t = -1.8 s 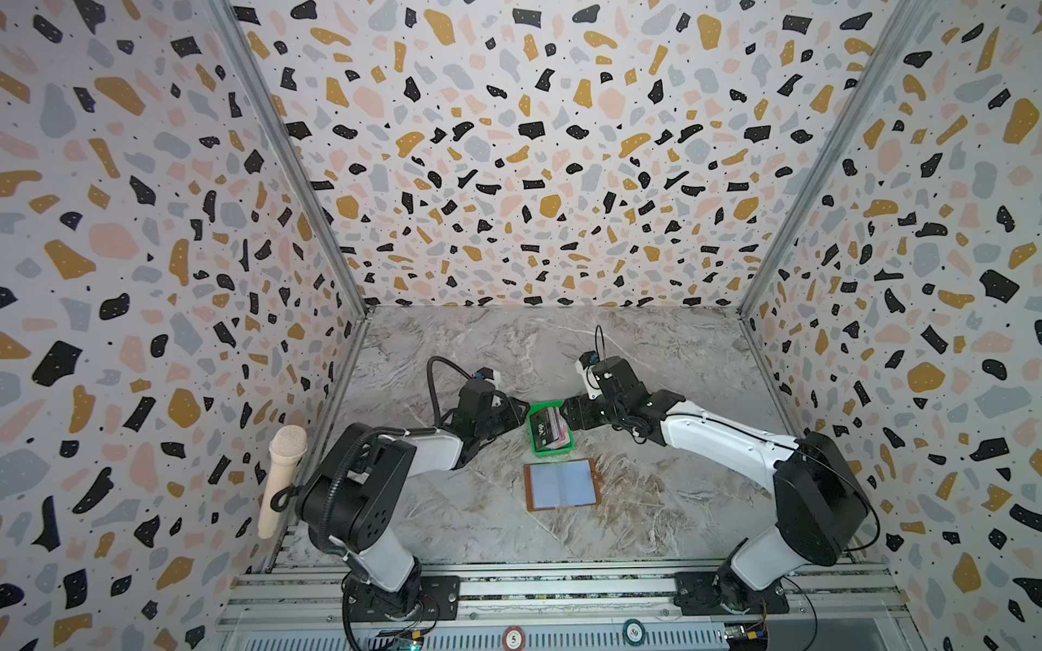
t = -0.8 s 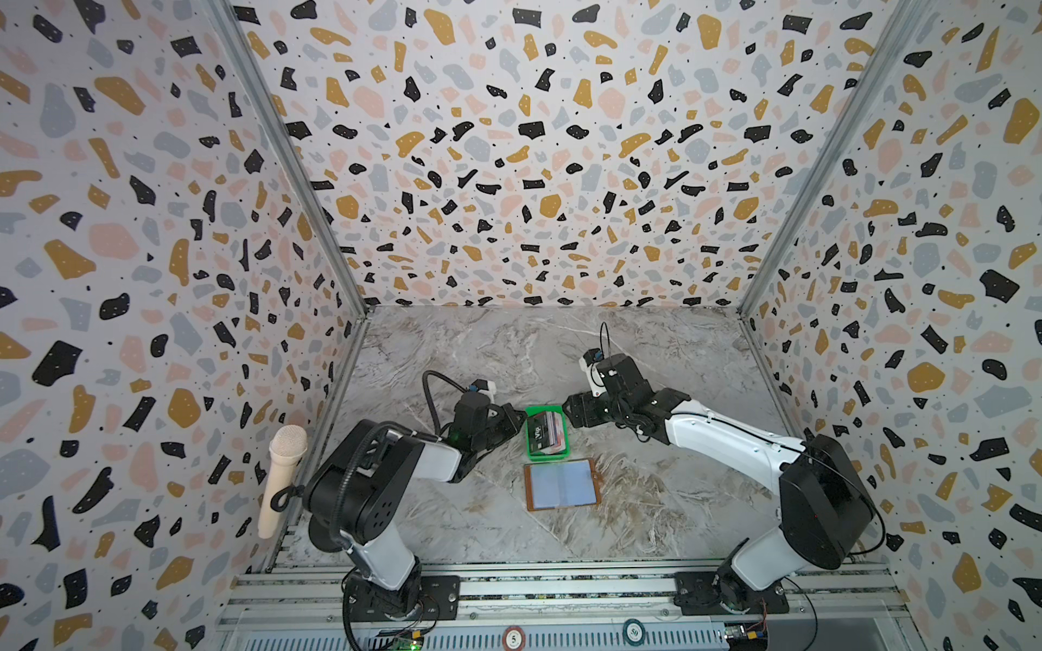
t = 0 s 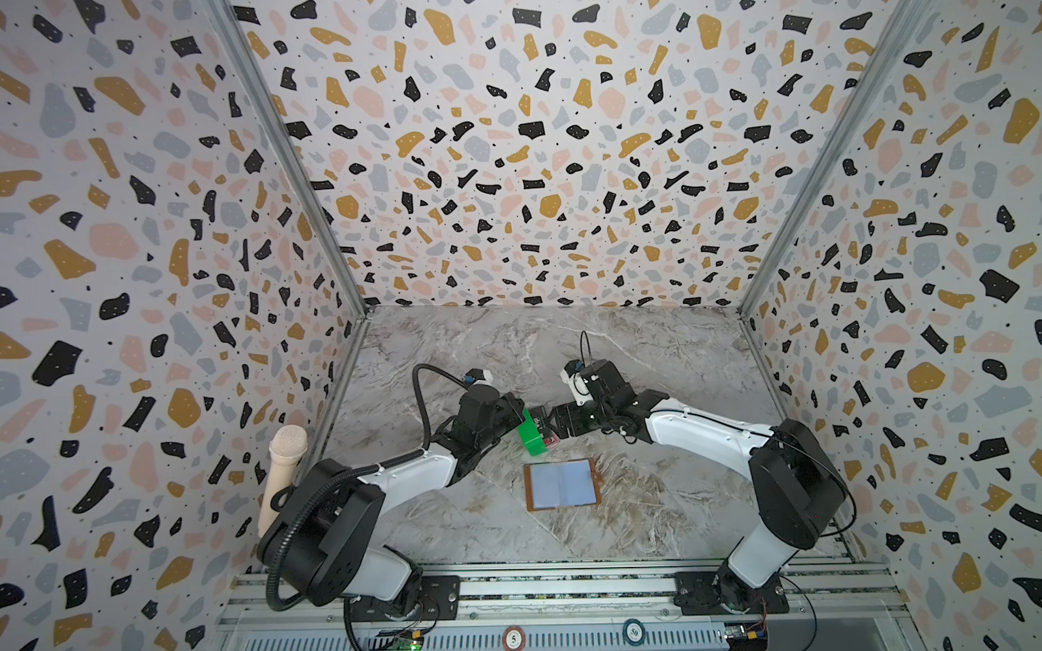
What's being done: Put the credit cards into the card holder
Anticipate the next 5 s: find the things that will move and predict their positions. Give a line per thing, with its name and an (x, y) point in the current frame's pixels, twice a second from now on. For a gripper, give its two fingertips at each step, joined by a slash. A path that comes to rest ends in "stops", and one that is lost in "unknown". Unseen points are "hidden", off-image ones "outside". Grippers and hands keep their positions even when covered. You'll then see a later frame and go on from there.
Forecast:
robot's left gripper: (522, 403)/(522, 403) (512, 399)/(512, 399) (501, 422)/(501, 422) (501, 424)/(501, 424) (484, 415)/(485, 415) (478, 420)/(479, 420) (473, 424)/(473, 423) (476, 431)/(478, 429) (489, 438)/(493, 435) (501, 427)/(506, 423) (506, 419)/(508, 417)
robot's right gripper: (546, 420)/(572, 414) (543, 422)/(565, 414) (536, 421)/(555, 413) (528, 424)/(547, 415) (525, 418)/(547, 408) (512, 426)/(528, 419) (511, 428)/(516, 426) (508, 445)/(520, 438) (505, 421)/(527, 409) (532, 413)/(554, 403) (537, 412)/(559, 402)

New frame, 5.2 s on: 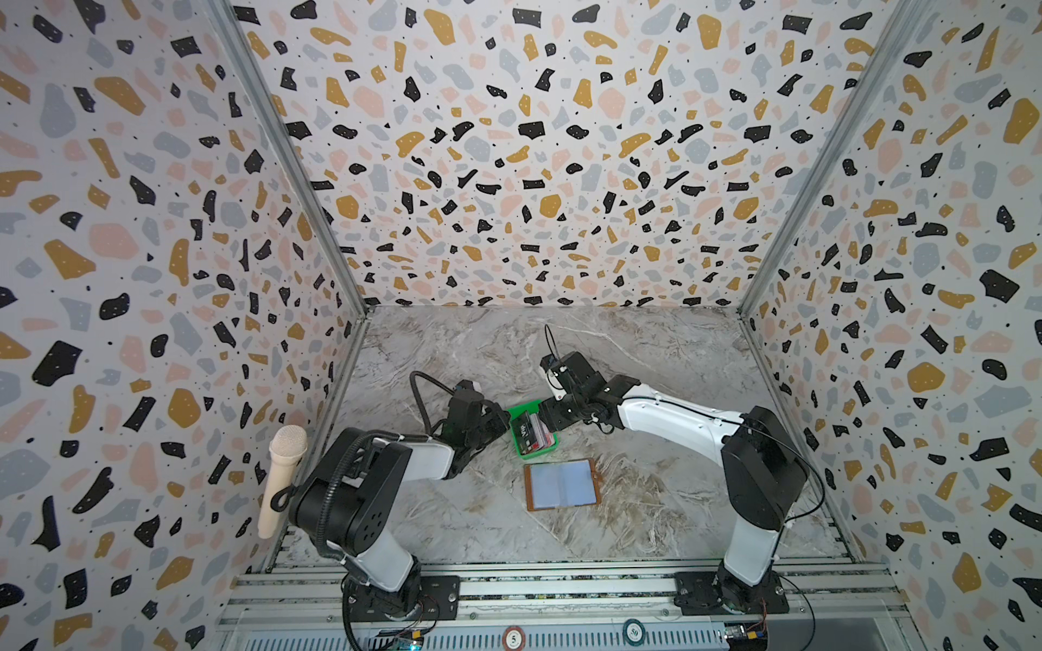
green card tray: (532, 430) (535, 433) (538, 433) (542, 432) (546, 431) (549, 431) stops
robot's right gripper: (538, 413)/(560, 404) (535, 415)/(562, 406) (524, 434)/(555, 422) (527, 443)/(558, 429) (541, 435)/(574, 420) (545, 426)/(574, 411) (547, 421)/(565, 412) (547, 419)/(557, 414) (551, 418)/(564, 411) stops

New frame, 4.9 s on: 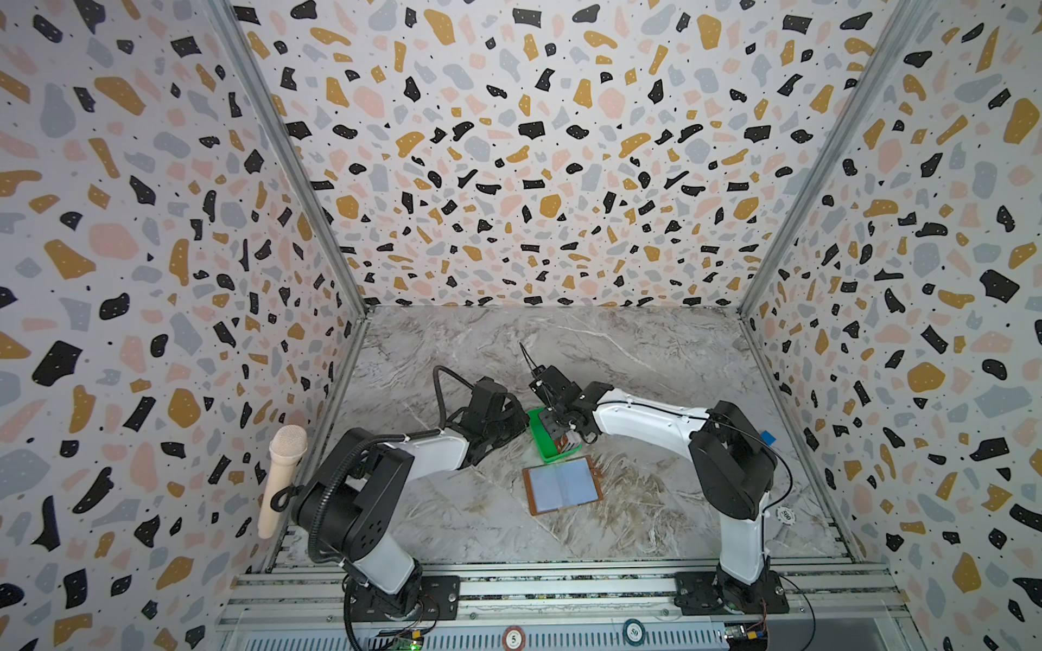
black credit card: hidden (555, 417) (580, 384) (573, 359) (566, 366) (570, 365) (564, 376) (563, 391) (564, 405) (566, 416) (569, 427)
robot's left gripper: (527, 418)/(527, 418) (532, 412)/(532, 412) (536, 392)/(542, 388) (551, 365)/(554, 363) (558, 364)/(558, 363) (555, 372)/(555, 371) (555, 371)/(555, 371) (558, 390)/(558, 390) (561, 404)/(561, 404) (562, 408)/(562, 408) (555, 412)/(559, 411)
robot's right gripper: (553, 415)/(560, 411) (557, 401)/(558, 401) (582, 384)/(582, 383) (579, 354)/(579, 354) (571, 363)/(571, 363) (583, 362)/(583, 362) (568, 377)/(568, 376) (589, 394)/(592, 389) (574, 419)/(575, 415) stops

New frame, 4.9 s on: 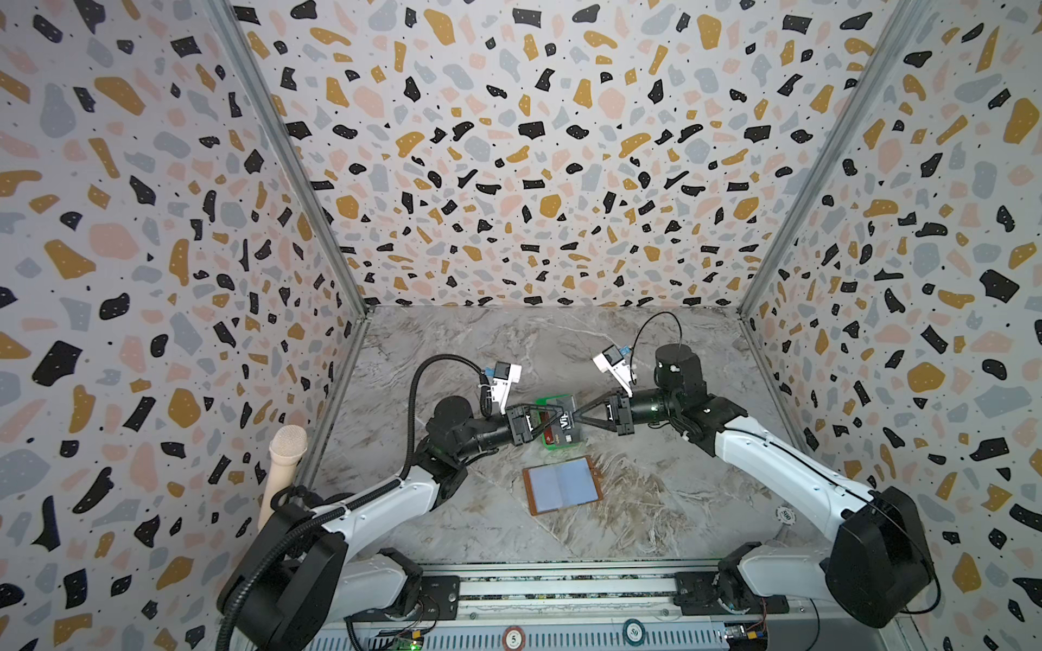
black credit card: (568, 420) (569, 451) (567, 460) (567, 468) (567, 471) (565, 474) (566, 475) (571, 473) stops
robot's left gripper: (560, 412)/(562, 412) (532, 451)/(538, 449) (536, 485)/(536, 485) (535, 485)/(535, 485) (537, 488)/(537, 488) (539, 492)/(539, 492) (531, 487)/(531, 487) (529, 497)/(529, 497) (537, 496)/(537, 496) stops
robot's right gripper: (576, 419)/(576, 419) (574, 456)/(574, 456) (573, 458)/(573, 458) (572, 463)/(572, 463) (572, 466)/(572, 466) (571, 470)/(571, 470) (571, 474)/(571, 474) (578, 469)/(578, 469) stops

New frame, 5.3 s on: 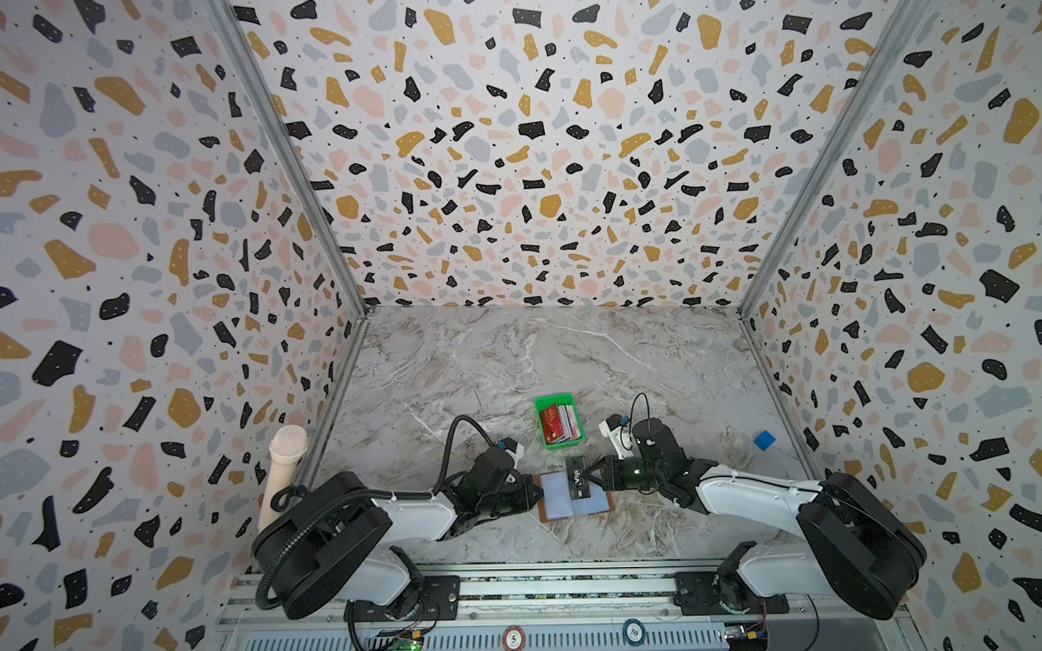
black credit card: (578, 477) (579, 479) (580, 480) (580, 481) (580, 483) (578, 487) (576, 493) (576, 497) (576, 501) (569, 505) (559, 504)
robot's right gripper: (583, 474)/(583, 474) (584, 474)/(584, 474) (586, 477)/(586, 477) (586, 479)/(586, 479) (585, 480)/(585, 480) (585, 483)/(585, 483) (584, 490)/(584, 490) (586, 496)/(586, 496) (584, 500)/(585, 500) (578, 500)/(579, 500) (567, 500)/(567, 500)

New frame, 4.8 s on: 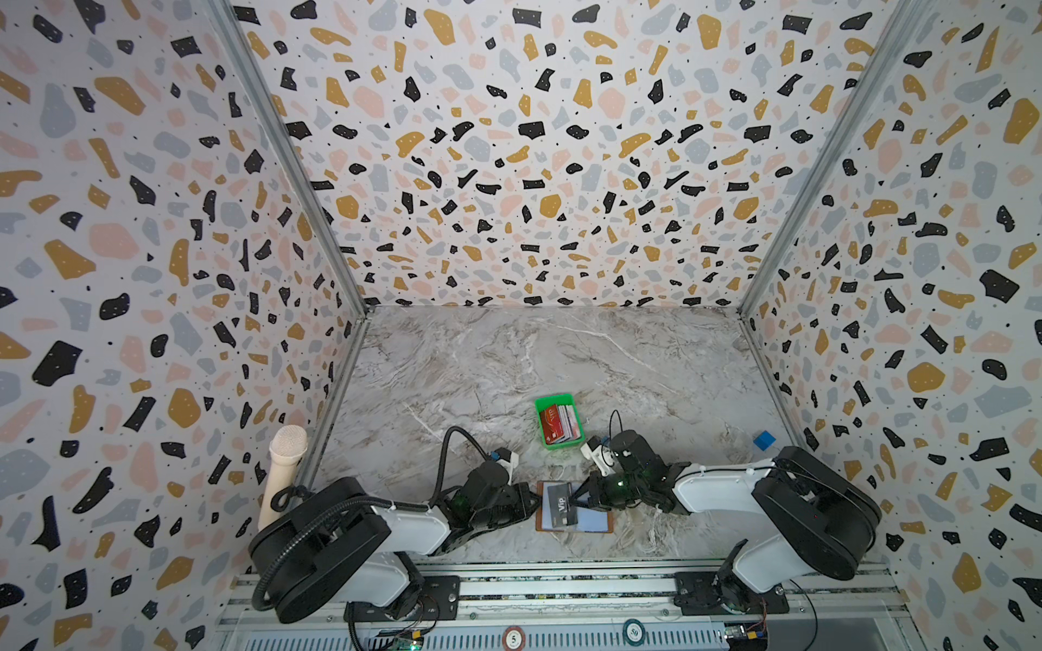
robot's left gripper: (542, 502)/(542, 502) (535, 506)/(535, 506) (538, 506)/(538, 506) (538, 507)/(538, 507) (538, 507)/(538, 507) (539, 507)/(539, 507) (540, 507)/(540, 507) (540, 507)/(540, 507) (548, 503)/(548, 503) (567, 494)/(567, 494) (539, 467)/(542, 465)
robot's right gripper: (569, 501)/(569, 501) (567, 496)/(567, 496) (561, 495)/(561, 495) (566, 493)/(577, 493) (569, 499)/(570, 498) (566, 492)/(567, 492) (564, 491)/(577, 486) (586, 482)/(608, 477) (612, 470)/(613, 470) (579, 476)/(580, 476) (540, 499)/(550, 494)

